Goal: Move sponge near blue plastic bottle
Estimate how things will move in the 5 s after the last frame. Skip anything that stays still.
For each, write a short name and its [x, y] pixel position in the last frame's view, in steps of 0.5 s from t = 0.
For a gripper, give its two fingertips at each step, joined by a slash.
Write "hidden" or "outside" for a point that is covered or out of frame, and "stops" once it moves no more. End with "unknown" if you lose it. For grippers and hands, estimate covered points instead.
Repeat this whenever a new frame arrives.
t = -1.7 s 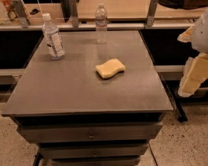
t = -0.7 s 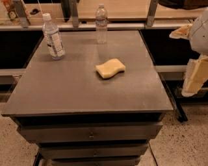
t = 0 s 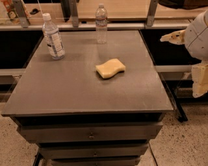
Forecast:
robot gripper: [161, 40]/[195, 97] [156, 39]/[196, 93] [149, 35]/[189, 88] [140, 29]/[179, 82] [127, 21]/[164, 73] [116, 21]/[154, 65] [109, 22]/[144, 64] [106, 26]/[137, 66] [105, 32]/[133, 71] [101, 34]/[129, 71] [97, 36]/[126, 70]

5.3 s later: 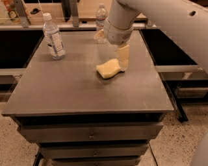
robot gripper: [95, 38]/[124, 70] [97, 40]/[125, 69] [98, 42]/[126, 71] [99, 46]/[127, 74] [99, 49]/[126, 76] [98, 52]/[124, 78] [96, 54]/[123, 78] [96, 56]/[122, 80] [100, 59]/[122, 79] [105, 62]/[121, 77] [109, 64]/[121, 74]

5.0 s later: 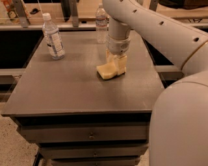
yellow sponge: [111, 70] [112, 71] [109, 70] [105, 68] [100, 66] [93, 62] [84, 59] [76, 57] [70, 55] [66, 54] [65, 54]
robot gripper: [109, 64]/[121, 74] [110, 65]/[122, 75] [108, 64]/[119, 75] [104, 63]/[114, 75] [100, 61]/[109, 74] [93, 56]/[101, 70] [84, 53]/[92, 67] [77, 51]/[85, 65] [71, 50]/[79, 63] [67, 49]/[74, 62] [66, 49]/[73, 61]

